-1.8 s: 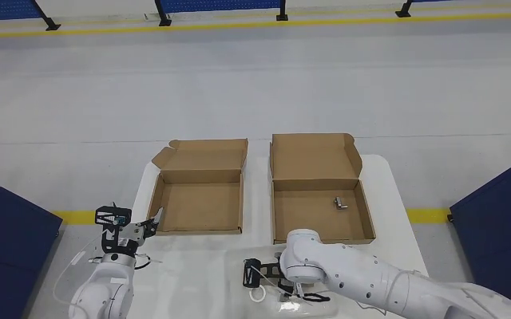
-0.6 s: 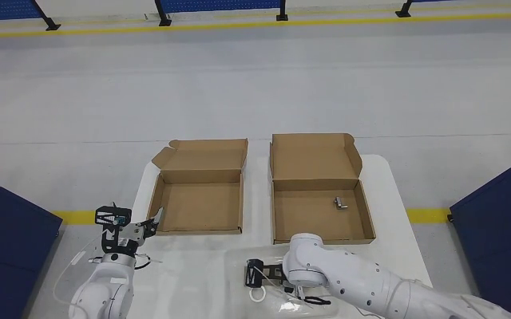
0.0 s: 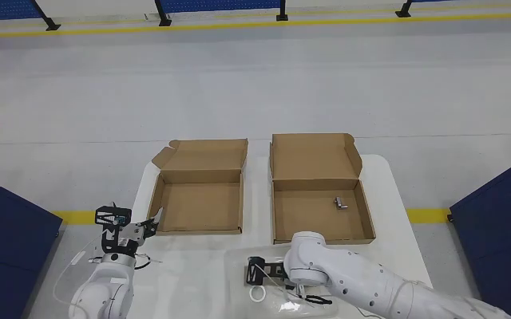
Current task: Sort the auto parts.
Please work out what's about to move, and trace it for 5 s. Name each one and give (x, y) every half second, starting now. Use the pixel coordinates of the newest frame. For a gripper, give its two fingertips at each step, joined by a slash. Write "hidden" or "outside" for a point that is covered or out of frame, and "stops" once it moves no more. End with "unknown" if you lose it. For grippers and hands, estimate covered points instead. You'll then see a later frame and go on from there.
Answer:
small silver flange nut: hidden hidden hidden hidden (285, 263) (289, 261) (292, 268) (305, 273) (323, 274) (344, 271) (400, 215)
robot's right gripper: (285, 277)/(285, 276) (285, 278)/(285, 277) (283, 271)/(283, 270) (285, 273)/(286, 272) (288, 263)/(288, 262) (292, 263)/(292, 262) (295, 269)/(294, 268) (297, 273)/(295, 272) (328, 275)/(326, 273) (351, 272)/(348, 271) (404, 219)/(400, 219)

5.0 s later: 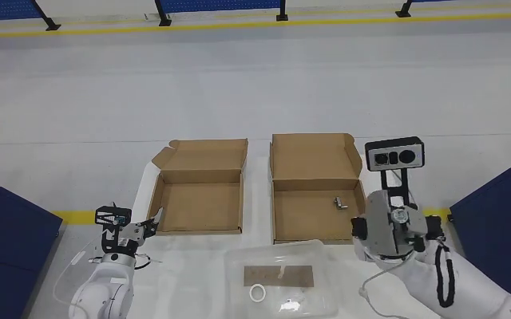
small silver flange nut: (400, 215) (378, 209) (382, 205) (393, 206) (385, 208) (375, 211) (376, 211) (387, 211) (384, 210) (341, 213) (312, 211)
robot's right gripper: (404, 219)/(400, 219) (391, 206)/(388, 206) (389, 211)/(385, 211) (379, 210)/(376, 210) (408, 210)/(405, 210) (368, 219)/(365, 219) (376, 213)/(373, 214) (398, 215)/(395, 215) (398, 216)/(394, 216) (325, 212)/(324, 212) (318, 217)/(317, 217)

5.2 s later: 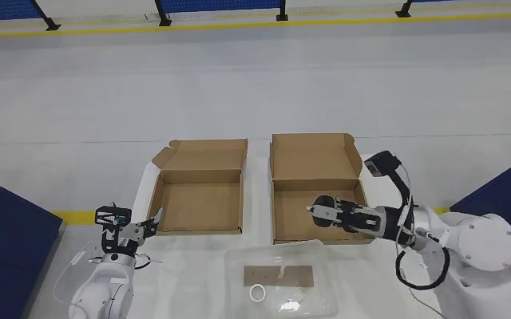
robot's right gripper: (310, 209)/(310, 209) (319, 205)/(320, 205) (330, 201)/(331, 201) (327, 207)/(328, 207) (329, 207)/(330, 207) (326, 207)/(326, 207) (323, 209)/(324, 209) (323, 209)/(323, 209) (322, 209)/(325, 209) (317, 208)/(329, 209) (304, 201)/(339, 200)

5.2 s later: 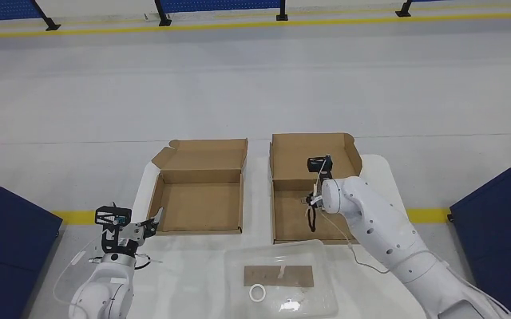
robot's right gripper: (300, 200)/(341, 198) (293, 216)/(330, 198) (287, 227)/(318, 197) (290, 255)/(309, 213) (285, 294)/(292, 238) (293, 300)/(296, 244) (292, 312)/(289, 255) (291, 313)/(288, 258) (288, 315)/(287, 261) stops

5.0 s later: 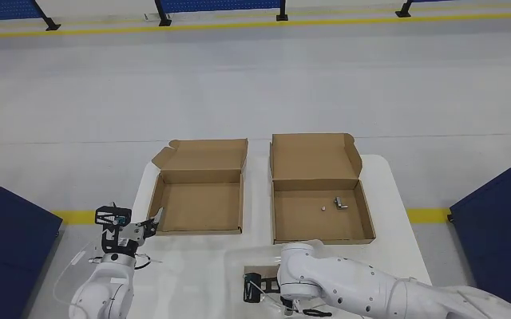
small silver flange nut: hidden hidden hidden hidden hidden hidden hidden (283, 274) (287, 266) (291, 258) (326, 250)
robot's right gripper: (288, 317)/(288, 264) (287, 317)/(287, 266) (287, 299)/(287, 288) (289, 299)/(289, 298) (287, 292)/(287, 290) (287, 291)/(287, 289) (287, 277)/(287, 276) (288, 278)/(288, 277) (293, 258)/(292, 257) (295, 254)/(294, 253) (333, 244)/(331, 245)

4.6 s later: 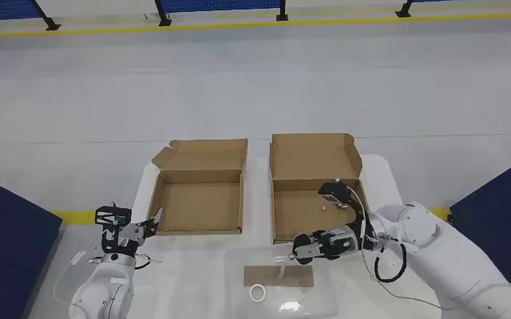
small silver flange nut: (291, 257) (335, 248) (340, 251) (348, 254) (363, 249) (380, 227) (356, 223) (354, 210) (364, 197) (380, 184) (380, 182)
robot's right gripper: (294, 254)/(293, 253) (337, 243)/(335, 243) (344, 249)/(342, 250) (344, 243)/(342, 245) (371, 241)/(368, 243) (378, 219)/(375, 222) (352, 215)/(350, 218) (359, 200)/(357, 203) (356, 196)/(354, 199) (377, 175)/(375, 178) (379, 178)/(377, 181)

